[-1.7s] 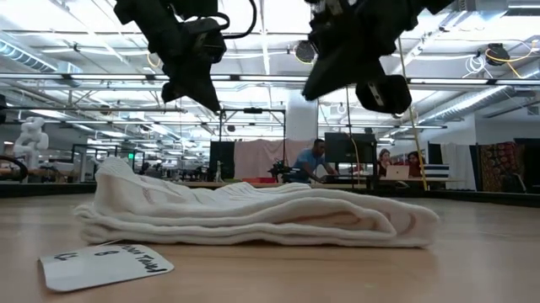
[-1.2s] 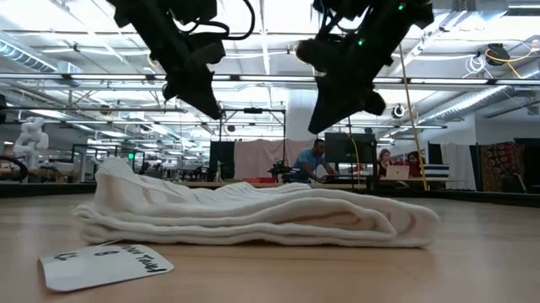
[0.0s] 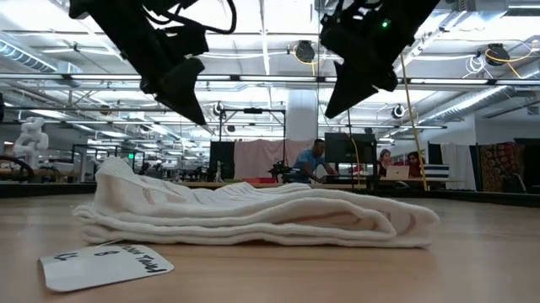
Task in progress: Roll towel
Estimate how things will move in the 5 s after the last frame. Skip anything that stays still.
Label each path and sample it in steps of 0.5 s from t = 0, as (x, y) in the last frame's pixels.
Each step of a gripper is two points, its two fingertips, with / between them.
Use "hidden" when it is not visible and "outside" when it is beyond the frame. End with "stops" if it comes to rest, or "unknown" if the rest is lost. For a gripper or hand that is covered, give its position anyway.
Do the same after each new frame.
robot's left gripper: (201, 122)/(203, 122) (220, 121)/(228, 120) (218, 134)/(225, 130) (217, 142)/(230, 136) (228, 148)/(243, 141) (223, 162)/(240, 157) (224, 164)/(240, 155) (219, 169)/(236, 162) (222, 182)/(240, 175) (222, 182)/(242, 172) (231, 177)/(250, 165)
robot's right gripper: (327, 116)/(327, 116) (305, 128)/(305, 128) (321, 157)/(321, 157) (309, 149)/(321, 154) (303, 164)/(319, 173) (299, 178)/(315, 188) (295, 180)/(311, 188) (297, 181)/(313, 189) stops

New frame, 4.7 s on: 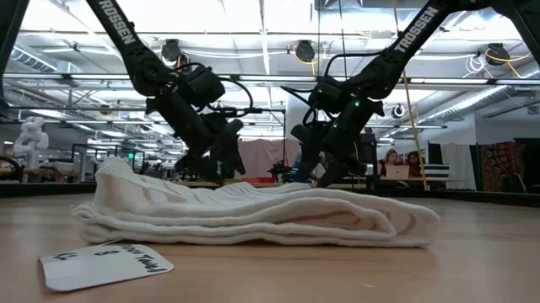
white towel with red stripes and a tag: (256, 212) (256, 212) (256, 212) (256, 212) (256, 212) (256, 212) (256, 212) (256, 212) (256, 212) (259, 213) (268, 214)
robot's left gripper: (224, 184)/(244, 173) (223, 181)/(242, 171) (223, 182)/(242, 173) (216, 174)/(230, 166) (194, 156)/(157, 143) (172, 158)/(114, 163) (151, 133)/(47, 156) (159, 134)/(40, 199) (171, 172)/(79, 239) (157, 206)/(98, 243) (133, 226)/(127, 229)
robot's right gripper: (297, 181)/(315, 190) (296, 180)/(314, 189) (295, 181)/(314, 186) (299, 178)/(315, 181) (325, 180)/(323, 177) (357, 173)/(336, 172) (432, 194)/(364, 177) (429, 133)/(356, 143) (430, 127)/(360, 143) (417, 128)/(355, 142) (408, 128)/(354, 135)

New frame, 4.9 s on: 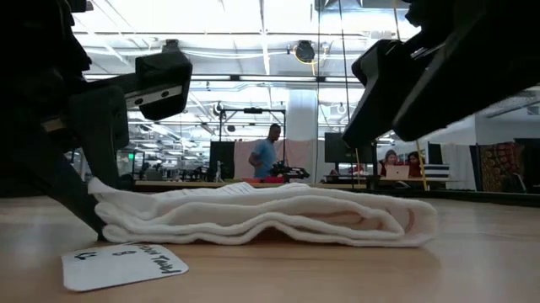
white towel with red stripes and a tag: (264, 215) (285, 210) (285, 210) (285, 209) (288, 206) (291, 203) (291, 202) (291, 202) (291, 201) (284, 205) (256, 202)
robot's left gripper: (126, 231)/(121, 234) (162, 198)/(156, 201) (162, 193)/(157, 197) (165, 187)/(159, 190) (161, 168)/(155, 171) (153, 168)/(147, 171) (151, 174)/(145, 176) (168, 176)/(163, 178) (173, 172)/(168, 174) (173, 173)/(168, 175) (167, 170)/(143, 173)
robot's right gripper: (400, 127)/(349, 139) (484, 249)/(402, 206) (438, 227)/(388, 181) (417, 239)/(385, 216) (403, 219)/(402, 218) (447, 214)/(408, 196) (529, 224)/(425, 173) (481, 230)/(388, 166) (476, 279)/(380, 215) (430, 263)/(380, 229) (383, 242)/(381, 241)

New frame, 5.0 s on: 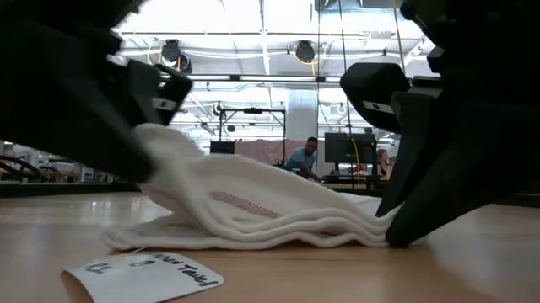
white towel with red stripes and a tag: (256, 202) (251, 212) (251, 212) (254, 202) (260, 177) (266, 151) (245, 172) (236, 182) (240, 190) (246, 193) (247, 194)
robot's left gripper: (167, 170)/(143, 173) (147, 152)/(40, 196) (175, 165)/(92, 205) (171, 206)/(114, 244) (170, 202)/(164, 206) (103, 97)/(94, 96) (123, 189)/(117, 189) (115, 164)/(109, 162) (146, 143)/(142, 140) (160, 143)/(157, 140) (157, 146)/(153, 143)
robot's right gripper: (383, 242)/(381, 241) (374, 239)/(373, 239) (371, 239)/(371, 239) (370, 238)/(370, 238) (363, 230)/(363, 230) (411, 144)/(410, 144) (333, 148)/(332, 148) (320, 144)/(318, 147) (307, 136)/(286, 140) (235, 104)/(244, 107) (148, 185)/(189, 149)

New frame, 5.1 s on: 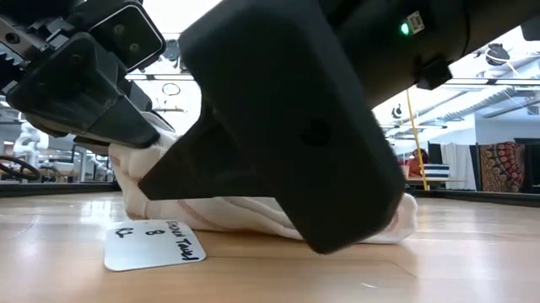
white towel with red stripes and a tag: (246, 194) (243, 197) (240, 200) (238, 201) (238, 198) (236, 197) (231, 196) (226, 193) (223, 192) stops
robot's left gripper: (157, 147)/(153, 144) (167, 139)/(141, 117) (105, 213)/outside (110, 206)/(21, 170) (119, 131)/(22, 85) (147, 127)/(86, 97) (158, 136)/(98, 106) (160, 164)/(110, 161) (164, 152)/(132, 146) (156, 152)/(136, 149) (151, 148)/(119, 148)
robot's right gripper: (151, 182)/(186, 152) (170, 177)/(173, 175) (166, 182)/(167, 182) (165, 180)/(166, 180) (165, 178)/(166, 178) (164, 177)/(165, 177) (163, 175)/(164, 175) (159, 169)/(160, 169) stops

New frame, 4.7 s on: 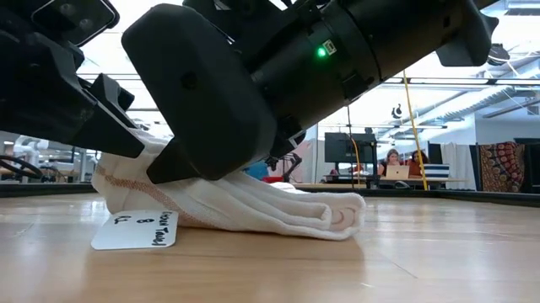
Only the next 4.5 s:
white towel with red stripes and a tag: (222, 192) (221, 191) (219, 191) (216, 192) (219, 190) (225, 181) stops
robot's left gripper: (152, 152)/(139, 150) (157, 151)/(121, 153) (164, 147)/(139, 155) (148, 159)/(138, 162) (144, 157)/(141, 157) (158, 118)/(154, 116) (141, 118)/(119, 115) (166, 139)/(133, 155) (174, 132)/(167, 137) (171, 133)/(169, 134)
robot's right gripper: (161, 170)/(161, 170) (160, 169)/(161, 169) (158, 168)/(159, 168) (158, 170)/(158, 170) (150, 173)/(159, 172) (165, 167)/(181, 165) (175, 168)/(176, 168) (173, 169)/(173, 169) (173, 170)/(173, 170) (186, 171)/(195, 172)

